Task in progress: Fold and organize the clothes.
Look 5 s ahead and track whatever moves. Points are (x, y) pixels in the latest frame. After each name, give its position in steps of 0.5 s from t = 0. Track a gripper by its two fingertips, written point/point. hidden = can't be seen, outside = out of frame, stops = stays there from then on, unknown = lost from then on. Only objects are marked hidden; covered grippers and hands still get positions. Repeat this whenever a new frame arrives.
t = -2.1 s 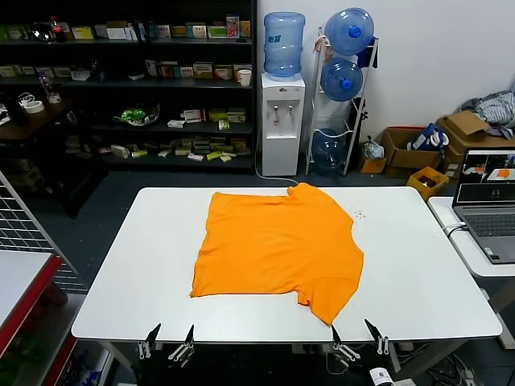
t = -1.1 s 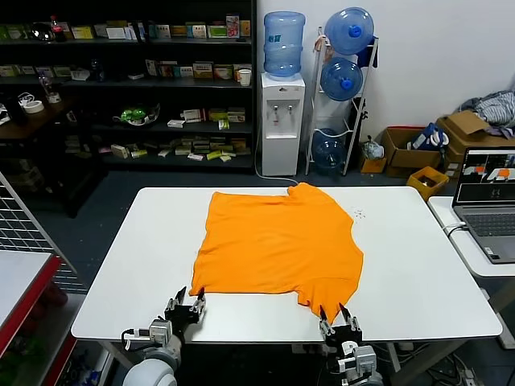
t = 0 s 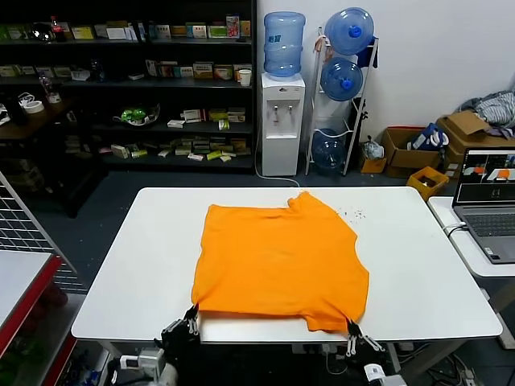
orange T-shirt: (282, 264) (283, 273) (282, 257) (282, 256) (282, 256) (282, 256) (282, 256) (282, 256) (282, 259) (285, 270) (289, 285)
robot's left gripper: (195, 306)/(197, 306) (195, 316)/(197, 316) (198, 284)/(200, 285) (200, 265)/(205, 266) (185, 269)/(207, 271) (186, 288)/(215, 290) (184, 292)/(212, 294) (193, 292)/(208, 293) (196, 292)/(198, 292) (192, 307)/(194, 307) (189, 314)/(197, 314)
robot's right gripper: (357, 325)/(354, 326) (363, 308)/(360, 308) (356, 269)/(354, 269) (343, 251)/(337, 252) (357, 254)/(334, 259) (377, 273)/(348, 278) (374, 285)/(349, 288) (367, 288)/(359, 289) (371, 286)/(369, 286) (388, 313)/(386, 313) (401, 307)/(385, 308)

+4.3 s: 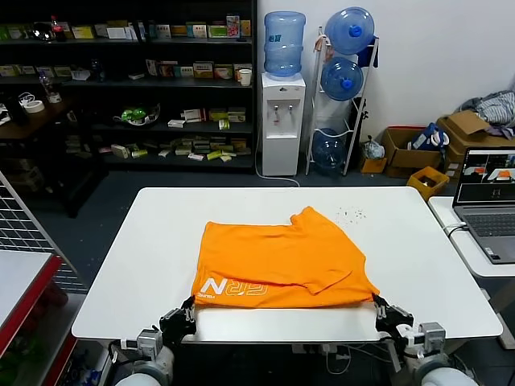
orange T-shirt: (283, 265) (287, 279) (289, 285) (289, 285) (289, 285) (289, 285) (288, 283) (288, 286) (288, 291) (287, 298) (288, 299)
robot's left gripper: (192, 297)/(194, 297) (193, 318)/(196, 319) (182, 286)/(202, 287) (191, 244)/(217, 246) (195, 239)/(219, 241) (203, 238)/(219, 240) (212, 237)/(214, 237) (209, 235)/(211, 235) (207, 249)/(209, 249) (206, 264)/(208, 264) (195, 277)/(213, 280)
robot's right gripper: (380, 300)/(378, 300) (397, 320)/(390, 320) (392, 269)/(366, 270) (356, 220)/(330, 221) (340, 225)/(316, 227) (330, 229)/(318, 230) (325, 227)/(323, 227) (334, 227)/(332, 228) (348, 247)/(345, 247) (361, 272)/(357, 272) (378, 282)/(356, 285)

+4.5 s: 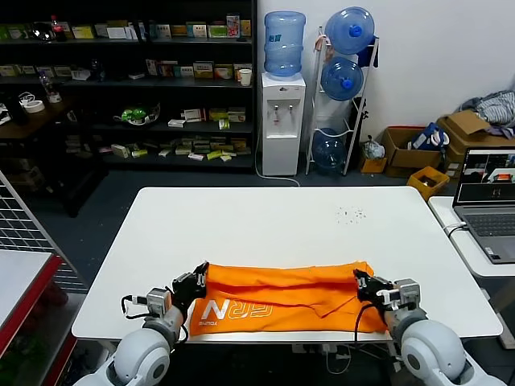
orange T-shirt: (287, 298) (288, 299) (288, 299) (288, 299) (286, 299) (259, 298) (240, 295) (221, 293) stops
robot's left gripper: (206, 264)/(208, 264) (195, 277)/(213, 280) (192, 284)/(220, 287) (199, 289)/(215, 290) (207, 288)/(209, 288) (182, 280)/(184, 280) (107, 271)/(109, 271) (140, 273)/(143, 273) (210, 270)/(212, 270) (229, 266)/(238, 264) (194, 276)/(220, 271)
robot's right gripper: (361, 272)/(357, 272) (378, 282)/(356, 285) (387, 286)/(355, 289) (388, 289)/(356, 292) (387, 289)/(355, 292) (380, 281)/(348, 284) (372, 274)/(341, 278) (374, 278)/(343, 281) (381, 288)/(349, 291) stops

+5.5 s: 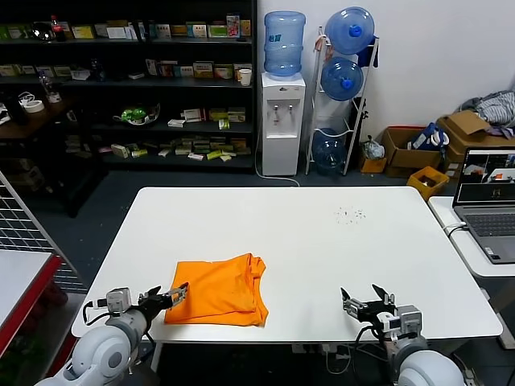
orange T-shirt: (217, 291) (217, 291) (217, 291) (215, 291) (191, 288) (151, 277) (148, 276) (208, 278) (255, 284) (267, 286) (267, 286)
robot's left gripper: (161, 288)/(189, 284) (160, 290)/(185, 288) (171, 290)/(180, 289) (177, 286)/(178, 286) (158, 269)/(160, 269) (123, 245)/(125, 246) (115, 246)/(117, 246) (233, 266)/(235, 265) (297, 263)/(299, 263) (298, 267)/(310, 265) (203, 259)/(230, 256)
robot's right gripper: (376, 287)/(345, 290) (376, 288)/(345, 291) (377, 289)/(345, 292) (378, 289)/(346, 291) (376, 285)/(345, 288) (373, 280)/(342, 283) (375, 281)/(344, 283) (388, 293)/(355, 293) (395, 298)/(361, 298) (392, 280)/(359, 281) (409, 264)/(376, 267)

